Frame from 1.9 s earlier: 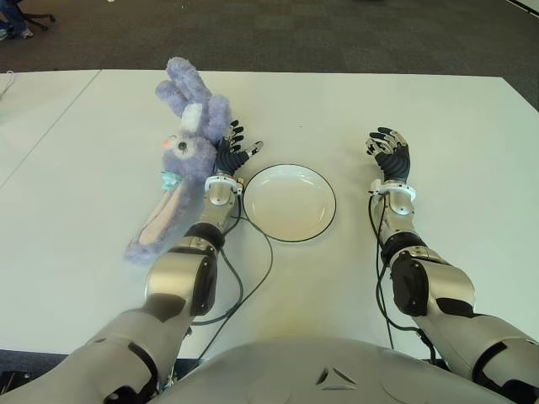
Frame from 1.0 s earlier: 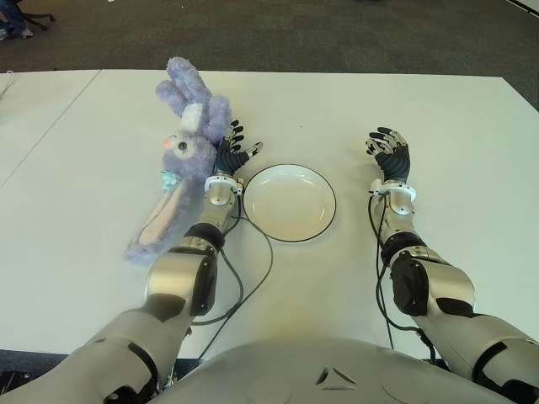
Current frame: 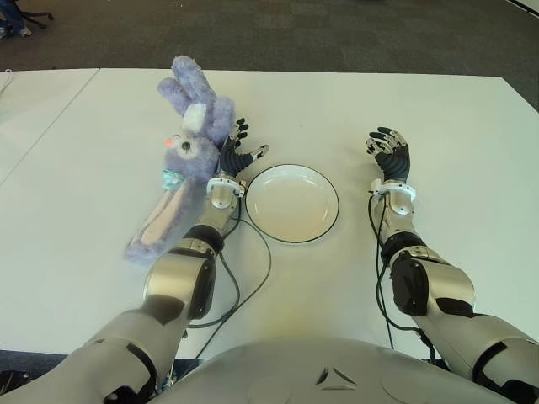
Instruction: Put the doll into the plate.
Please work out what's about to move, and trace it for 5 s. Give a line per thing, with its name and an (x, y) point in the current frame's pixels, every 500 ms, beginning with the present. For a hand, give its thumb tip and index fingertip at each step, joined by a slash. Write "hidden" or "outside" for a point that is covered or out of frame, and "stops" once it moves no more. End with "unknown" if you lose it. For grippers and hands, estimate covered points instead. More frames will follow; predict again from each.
left robot hand: (268, 147)/(243, 120) (269, 153)/(248, 121) (266, 151)/(246, 117) (262, 150)/(244, 112) (263, 148)/(246, 105) (275, 159)/(257, 109) (278, 164)/(258, 112) (277, 163)/(255, 107) (271, 146)/(247, 86) (266, 120)/(246, 62) (269, 108)/(259, 56)

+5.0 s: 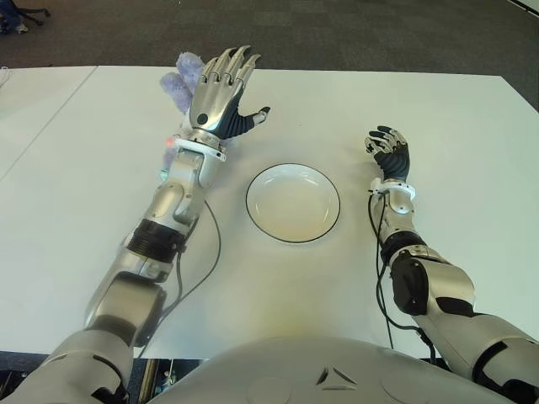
purple plush rabbit doll: (188, 153) (188, 153) (187, 154) (182, 156) (174, 160) (167, 164) (160, 167) (162, 163) (165, 160) (167, 157) (170, 155)
left robot hand: (269, 108)/(259, 56) (251, 121)/(245, 80) (242, 135)/(233, 96) (231, 142)/(218, 103) (222, 146)/(206, 106) (215, 152)/(197, 110) (201, 147)/(187, 110) (190, 132)/(181, 108) (188, 127)/(182, 106) (189, 125)/(186, 104) (191, 123)/(190, 102)

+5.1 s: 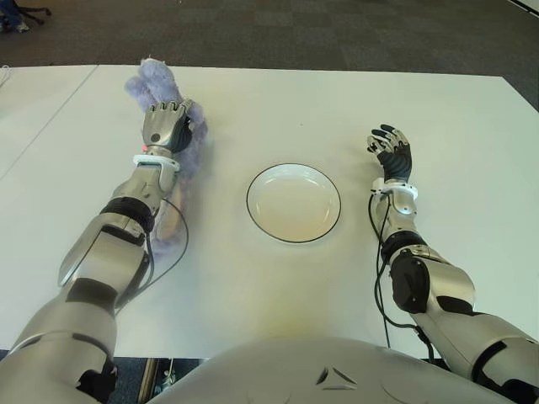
purple plush rabbit doll: (170, 155) (205, 138) (223, 140) (237, 147) (250, 155) (257, 165) (268, 178) (282, 183) (288, 185) stops
left robot hand: (191, 122)/(191, 102) (219, 106)/(222, 81) (236, 107)/(244, 81) (251, 113)/(264, 87) (265, 120)/(282, 94) (273, 133)/(291, 109) (289, 151)/(308, 130) (308, 162)/(327, 142) (317, 166)/(335, 146) stops

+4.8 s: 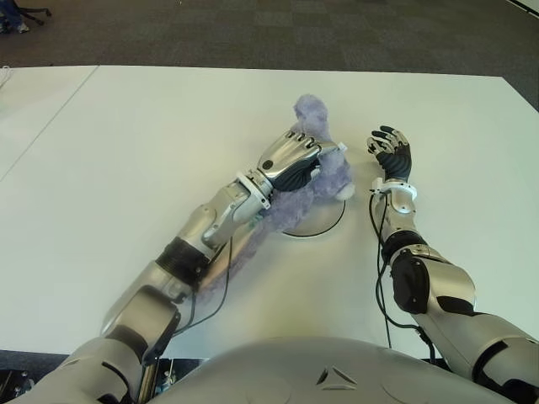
left robot hand: (319, 168)/(337, 146) (322, 170)/(335, 145) (334, 179)/(332, 146) (334, 194)/(334, 146) (322, 189)/(326, 134) (311, 184)/(317, 122) (282, 157)/(280, 82) (261, 143)/(251, 64) (237, 125)/(215, 37) (204, 108)/(173, 37) (190, 104)/(153, 49)

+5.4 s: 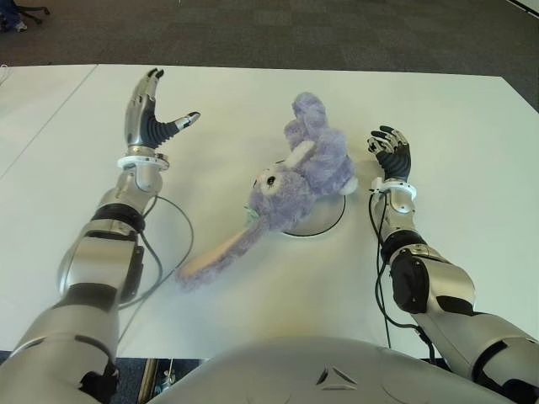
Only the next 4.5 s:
left robot hand: (199, 114)/(163, 72) (229, 130)/(203, 107) (236, 134)/(212, 116) (235, 134)/(210, 116) (232, 132)/(204, 115) (231, 132)/(204, 118) (224, 129)/(203, 118) (227, 131)/(204, 118) stops

